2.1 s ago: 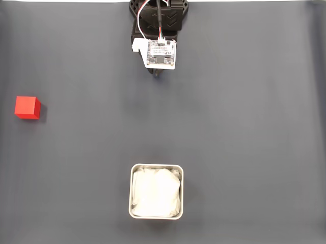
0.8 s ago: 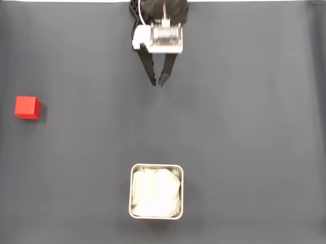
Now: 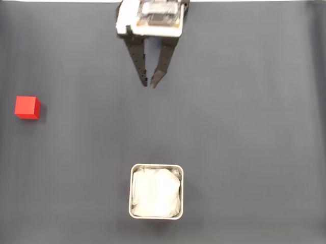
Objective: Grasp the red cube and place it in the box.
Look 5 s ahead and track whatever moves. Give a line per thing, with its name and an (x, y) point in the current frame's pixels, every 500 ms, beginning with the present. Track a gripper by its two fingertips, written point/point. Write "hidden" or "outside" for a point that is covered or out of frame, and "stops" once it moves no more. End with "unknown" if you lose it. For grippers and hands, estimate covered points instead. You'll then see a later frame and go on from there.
black robot gripper: (145, 85)/(153, 87) (108, 89)/(115, 93) (80, 90)/(85, 95) (51, 95)/(57, 102) (45, 94)/(48, 108) (39, 94)/(40, 113) (36, 93)/(40, 117) (35, 93)/(45, 118) (33, 92)/(49, 121) (33, 94)/(49, 124) (32, 95)/(50, 127)

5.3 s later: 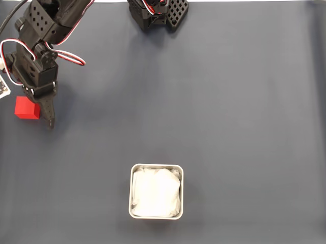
red cube: (28, 107) (28, 111) (29, 115) (29, 119) (30, 120) (30, 120) (31, 120) (36, 125) (46, 138) (64, 151) (105, 167)
black robot gripper: (32, 96)/(51, 129) (31, 100)/(48, 134) (30, 104)/(46, 140) (29, 109)/(45, 144) (29, 110)/(42, 139) (29, 110)/(37, 132) (29, 111)/(37, 130) (32, 116)/(43, 136) (40, 129)/(56, 149) (56, 144)/(77, 162) (93, 163)/(118, 171)

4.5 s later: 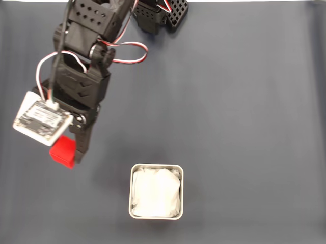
red cube: (64, 151) (105, 167) (137, 178) (154, 187) (158, 191) (158, 192) (155, 192) stops
black robot gripper: (56, 144)/(77, 162) (93, 163)/(118, 171) (123, 178)/(152, 183) (140, 189)/(169, 193) (144, 192)/(173, 196) (144, 193)/(173, 197) (144, 196)/(197, 193) (144, 198)/(215, 190) (141, 198)/(208, 189) (142, 184)/(184, 176) (150, 131)/(172, 128)

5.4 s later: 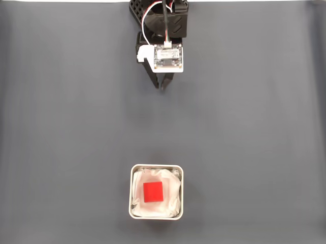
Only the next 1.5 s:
black robot gripper: (157, 88)/(162, 89) (156, 82)/(161, 84) (155, 77)/(160, 79) (154, 74)/(159, 76)

